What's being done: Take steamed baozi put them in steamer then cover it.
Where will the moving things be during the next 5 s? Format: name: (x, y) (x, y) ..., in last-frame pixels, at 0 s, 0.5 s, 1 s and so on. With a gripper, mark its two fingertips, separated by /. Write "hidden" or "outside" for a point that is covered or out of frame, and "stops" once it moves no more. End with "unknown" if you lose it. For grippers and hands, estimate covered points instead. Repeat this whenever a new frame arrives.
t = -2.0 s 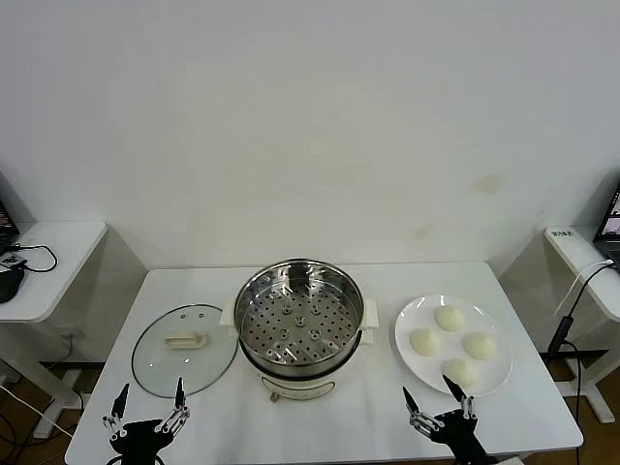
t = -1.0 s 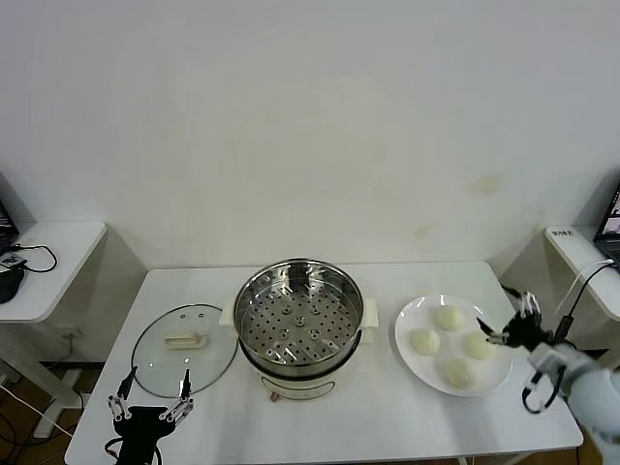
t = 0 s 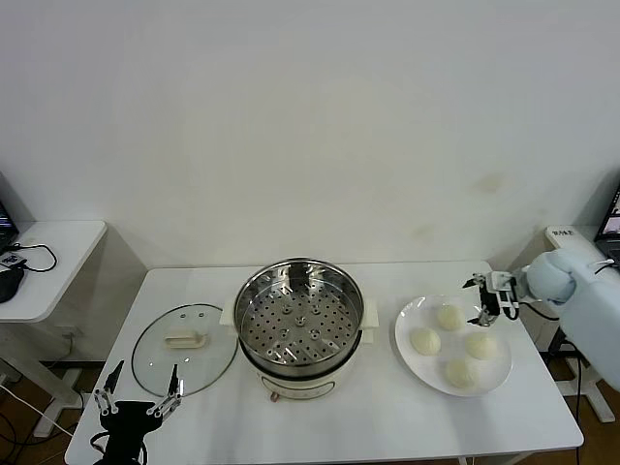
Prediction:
white baozi: (449, 318) (449, 318) (449, 317) (449, 309) (451, 289) (412, 250) (369, 241) (339, 261) (309, 281) (297, 289) (297, 289)
robot's left gripper: (127, 362)/(178, 366) (125, 363)/(176, 366) (126, 364)/(177, 367) (126, 365)/(177, 369) (126, 364)/(177, 368) (127, 360)/(178, 364) (116, 354)/(168, 358) (106, 350)/(159, 353) (103, 348)/(157, 351) (103, 347)/(157, 350) (103, 343)/(157, 347)
robot's right gripper: (464, 290)/(466, 322) (452, 296)/(455, 327) (448, 302)/(451, 329) (448, 303)/(451, 324) (454, 285)/(457, 307) (414, 229)/(418, 252) (319, 229)/(328, 254) (288, 270)/(306, 289) (287, 282)/(308, 296) (285, 273)/(315, 290) (316, 240)/(340, 270)

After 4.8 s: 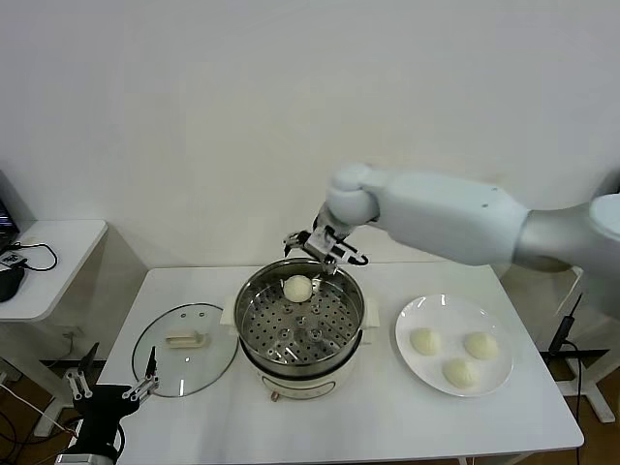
white baozi: (425, 341) (425, 341) (425, 341) (425, 341) (425, 341) (425, 337) (421, 301) (372, 295) (311, 298) (263, 303) (265, 311)
robot's left gripper: (102, 345)/(156, 348) (109, 341)/(162, 346) (107, 342)/(159, 348) (103, 345)/(155, 351) (100, 348)/(153, 353) (101, 348)/(153, 352) (103, 343)/(156, 348) (103, 336)/(156, 342) (90, 332)/(145, 336) stops
robot's right gripper: (291, 253)/(320, 277) (377, 244)/(394, 280) (430, 291)/(441, 327) (436, 317)/(443, 350) (425, 325)/(431, 357) (423, 328)/(427, 351) (423, 292)/(426, 316) (363, 243)/(365, 270) (284, 265)/(286, 292) (263, 291)/(264, 318) (265, 298)/(267, 325)

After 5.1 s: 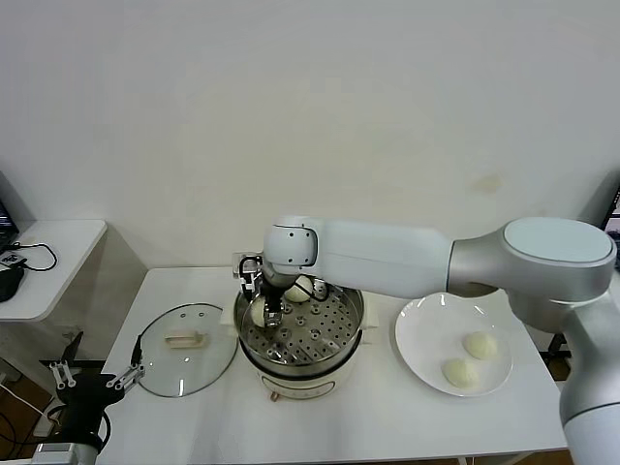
white baozi: (460, 372) (460, 372) (460, 372) (460, 372) (460, 372) (460, 372) (460, 368) (450, 349) (392, 309) (335, 269) (302, 320)
robot's left gripper: (86, 333)/(141, 336) (92, 330)/(147, 334) (101, 329)/(155, 335) (103, 336)/(156, 342) (102, 342)/(154, 348) (98, 344)/(150, 349) (98, 345)/(150, 350) (99, 342)/(151, 347) (99, 338)/(152, 343) (90, 339)/(144, 343) (83, 342)/(138, 345)
robot's right gripper: (265, 296)/(268, 326) (285, 272)/(291, 309) (364, 262)/(376, 299) (436, 306)/(450, 343) (459, 345)/(473, 381) (460, 351)/(471, 386) (458, 359)/(466, 385) (458, 334)/(464, 357) (419, 256)/(424, 281) (330, 259)/(342, 284) (294, 310)/(314, 330)

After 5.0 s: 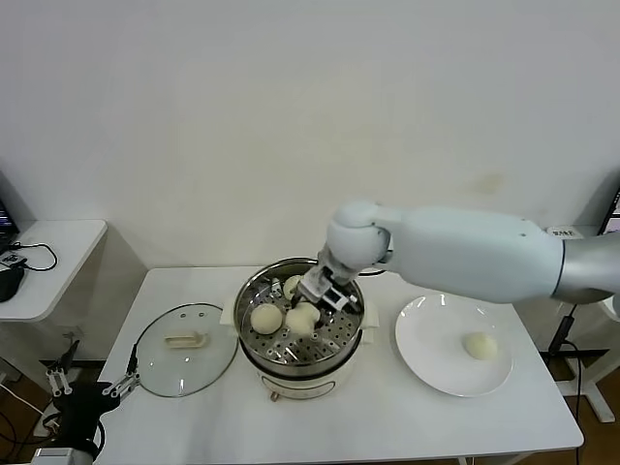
white baozi: (302, 320) (302, 331) (301, 342) stops
white baozi: (480, 345) (480, 345) (480, 345) (480, 345) (480, 345) (480, 345) (480, 345) (480, 345) (480, 328) (419, 268) (341, 266)
robot's left gripper: (83, 342)/(138, 345) (83, 343)/(137, 346) (84, 341)/(139, 344) (87, 335)/(141, 340) (99, 331)/(153, 338) (103, 333)/(156, 341) (97, 339)/(150, 345) (96, 340)/(149, 346) (97, 338)/(150, 345) (103, 338)/(155, 343) (99, 339)/(150, 340)
robot's right gripper: (294, 310)/(314, 330) (288, 333)/(314, 347) (283, 330)/(320, 348) (307, 275)/(337, 305) (407, 272)/(422, 309) (480, 311)/(488, 347) (492, 327)/(498, 360) (480, 331)/(484, 358) (480, 317)/(484, 340) (417, 256)/(419, 281) (333, 254)/(336, 281)

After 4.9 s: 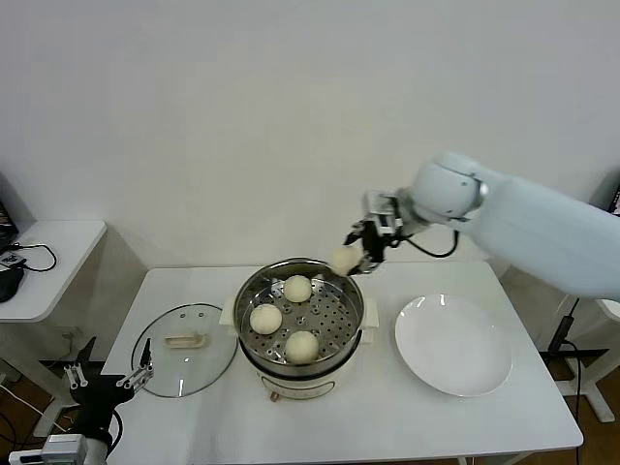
white baozi: (346, 260) (323, 293) (327, 305) stops
robot's left gripper: (99, 339)/(151, 340) (96, 337)/(147, 337) (95, 337)/(147, 337) (95, 337)/(147, 337) (96, 335)/(148, 335) (102, 335)/(153, 335) (112, 329)/(161, 336) (126, 335)/(153, 358) (173, 338)/(182, 362) (176, 327)/(181, 351) (174, 317)/(179, 341)
robot's right gripper: (345, 248)/(347, 275) (325, 282)/(328, 308) (331, 294)/(334, 319) (332, 290)/(336, 321) (325, 266)/(326, 303) (326, 230)/(308, 266) (406, 231)/(369, 248) (493, 287)/(450, 290) (522, 320)/(476, 317) (527, 338)/(481, 332) (527, 346)/(480, 340)

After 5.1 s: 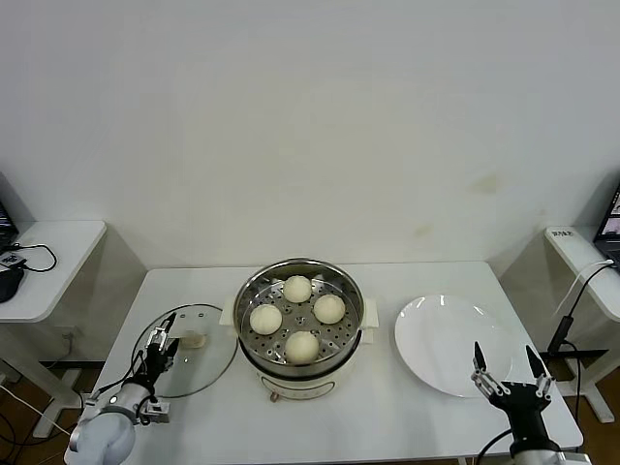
glass lid with cream handle: (185, 350) (185, 347) (184, 344) (184, 341) (183, 339) (183, 337) (178, 337) (153, 334) (143, 330) (187, 321) (232, 312)
robot's left gripper: (175, 316)/(179, 339) (176, 308)/(181, 331) (176, 305)/(181, 329) (181, 299)/(187, 324) (179, 294)/(185, 318) (176, 302)/(181, 318) (176, 314)/(177, 316) (162, 309)/(163, 311) (116, 303)/(118, 305) (159, 281)/(160, 283) (230, 279)/(230, 282)
robot's right gripper: (528, 347)/(480, 341) (522, 350)/(476, 344) (513, 350)/(468, 345) (507, 352)/(463, 347) (506, 353)/(462, 349) (504, 353)/(460, 349) (504, 353)/(460, 349) (499, 349)/(455, 347) (492, 346)/(448, 345) (486, 344)/(442, 345) (474, 348)/(431, 350)

